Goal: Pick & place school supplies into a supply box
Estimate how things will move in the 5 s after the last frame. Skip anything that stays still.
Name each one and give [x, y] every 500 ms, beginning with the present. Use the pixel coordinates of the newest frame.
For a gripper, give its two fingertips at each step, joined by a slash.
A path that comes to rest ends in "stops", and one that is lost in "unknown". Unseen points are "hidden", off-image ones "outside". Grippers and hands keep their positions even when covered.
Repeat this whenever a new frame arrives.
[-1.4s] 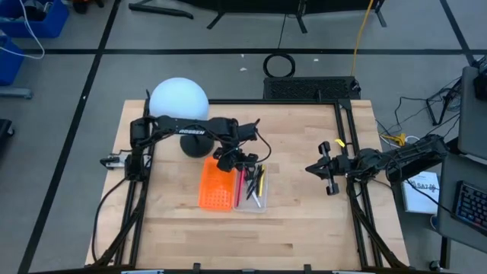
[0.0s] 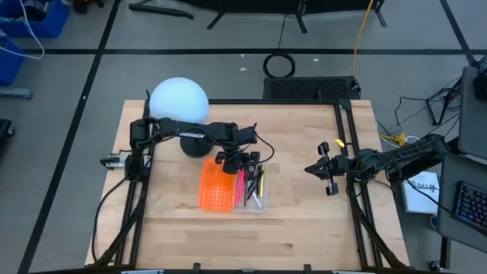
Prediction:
robot's left gripper: [246, 170]/[241, 170] [245, 169]/[240, 168] [196, 167]/[196, 167] [173, 158]/[173, 158] [170, 150]/[170, 151] [173, 154]/[173, 154] [189, 168]/[189, 168] [192, 172]/[192, 172] stops
robot's right gripper: [304, 170]/[304, 170] [304, 170]/[304, 170] [307, 167]/[307, 167] [307, 155]/[307, 155] [303, 167]/[303, 167] [307, 163]/[307, 163] stops

